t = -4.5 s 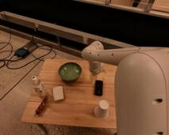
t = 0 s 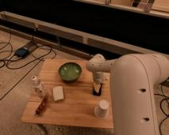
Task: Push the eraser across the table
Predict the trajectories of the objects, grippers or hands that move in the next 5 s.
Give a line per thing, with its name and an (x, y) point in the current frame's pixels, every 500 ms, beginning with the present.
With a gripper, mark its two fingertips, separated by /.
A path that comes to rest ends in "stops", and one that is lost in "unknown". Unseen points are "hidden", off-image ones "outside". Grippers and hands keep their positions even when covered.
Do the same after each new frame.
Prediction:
robot's right gripper: (95, 91)/(105, 82) (95, 91)/(105, 82) (95, 91)/(105, 82) (95, 91)/(104, 81) (98, 87)/(107, 75) (96, 87)/(105, 75) (89, 88)/(98, 77) (82, 91)/(90, 80) (80, 91)/(88, 79) (91, 87)/(98, 76) (92, 88)/(98, 77)

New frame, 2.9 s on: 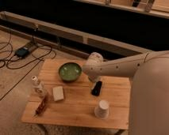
black eraser: (97, 88) (97, 88) (97, 88) (97, 88) (97, 88) (97, 88) (97, 88) (97, 88) (102, 86) (104, 85) (104, 84)
robot's right gripper: (90, 88)/(99, 76) (83, 91)/(92, 79) (80, 91)/(88, 79) (88, 88)/(96, 77) (93, 88)/(99, 77) (86, 90)/(91, 78) (87, 90)/(91, 78) (91, 90)/(95, 78) (93, 89)/(97, 78) (101, 87)/(106, 75) (104, 88)/(108, 76)

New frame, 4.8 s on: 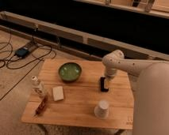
black eraser: (104, 84) (104, 84) (104, 84) (104, 84) (104, 84) (104, 84) (104, 84) (104, 84) (105, 85) (110, 86) (115, 89)
robot's right gripper: (104, 88)/(109, 76) (99, 90)/(103, 77) (94, 90)/(96, 82) (96, 85)/(97, 84) (98, 85)/(98, 84) (96, 85)/(96, 84) (94, 84)/(94, 83) (96, 83)/(96, 83) (97, 83)/(97, 82) (104, 84)/(104, 83) (111, 85)/(111, 84)

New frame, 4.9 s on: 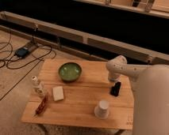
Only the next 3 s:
robot's right gripper: (110, 85)/(110, 84) (114, 87)/(115, 86) (107, 87)/(107, 86) (101, 87)/(101, 86) (100, 86)/(100, 85) (101, 86)/(101, 85) (103, 86)/(103, 85)

